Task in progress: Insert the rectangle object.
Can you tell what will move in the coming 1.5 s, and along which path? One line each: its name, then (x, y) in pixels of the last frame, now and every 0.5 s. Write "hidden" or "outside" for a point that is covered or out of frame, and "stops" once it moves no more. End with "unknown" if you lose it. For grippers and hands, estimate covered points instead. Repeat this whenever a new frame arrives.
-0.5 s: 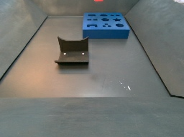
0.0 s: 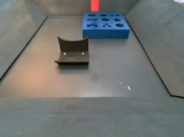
red rectangular block: (95, 5) (91, 6) (92, 7) (92, 8)

